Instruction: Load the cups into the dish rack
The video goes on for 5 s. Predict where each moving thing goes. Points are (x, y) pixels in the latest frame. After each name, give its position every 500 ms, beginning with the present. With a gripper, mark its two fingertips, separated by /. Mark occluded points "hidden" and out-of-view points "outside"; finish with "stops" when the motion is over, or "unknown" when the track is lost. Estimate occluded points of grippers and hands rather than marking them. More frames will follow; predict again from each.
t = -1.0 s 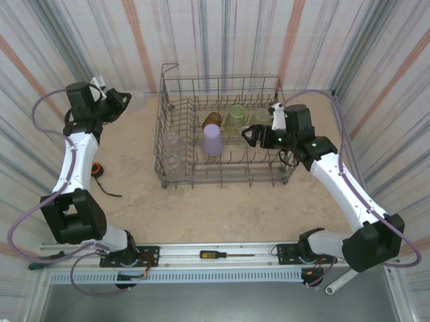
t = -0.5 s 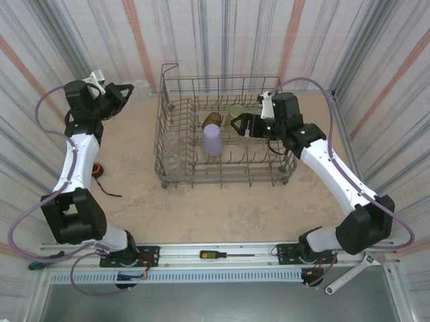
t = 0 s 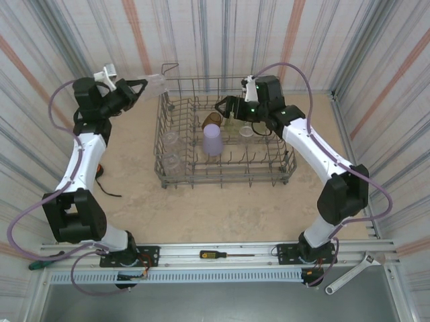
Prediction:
clear plastic cup: (152, 87) (177, 88) (189, 88) (195, 87) (200, 88) (202, 89) (202, 89) (199, 93) (190, 95) (181, 110) (175, 117)
robot's left gripper: (146, 83)/(146, 82) (171, 84)/(172, 84) (183, 84)/(183, 83) (190, 83)/(190, 82) (193, 84)/(193, 84) (196, 85)/(196, 84) (196, 85)/(195, 83) (188, 91)/(188, 81) (163, 97)/(170, 85) (148, 105)/(158, 94) (137, 113)/(150, 102)
robot's right gripper: (216, 107)/(234, 111) (206, 97)/(220, 101) (205, 88)/(212, 93) (206, 80)/(210, 87) (207, 76)/(212, 84) (209, 79)/(214, 89) (206, 79)/(210, 86) (203, 83)/(207, 89) (190, 83)/(199, 85) (178, 102)/(190, 99) (171, 111)/(184, 103)

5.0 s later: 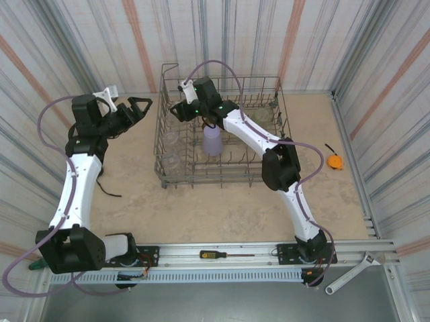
robot's left gripper: (138, 113)/(150, 102) (132, 118)/(146, 107) (132, 121)/(145, 110) (130, 123)/(144, 111) (122, 129)/(139, 118) (111, 146)/(132, 135) (113, 160)/(134, 151) (112, 160)/(134, 151) (112, 159)/(134, 151) (124, 153)/(147, 150) (127, 152)/(150, 150)
robot's right gripper: (171, 111)/(184, 103) (169, 117)/(181, 108) (167, 123)/(179, 113) (164, 122)/(181, 109) (172, 101)/(192, 89) (207, 99)/(229, 89) (269, 106)/(295, 104) (301, 129)/(325, 136) (307, 140)/(330, 148) (307, 149)/(329, 159) (305, 147)/(326, 156)

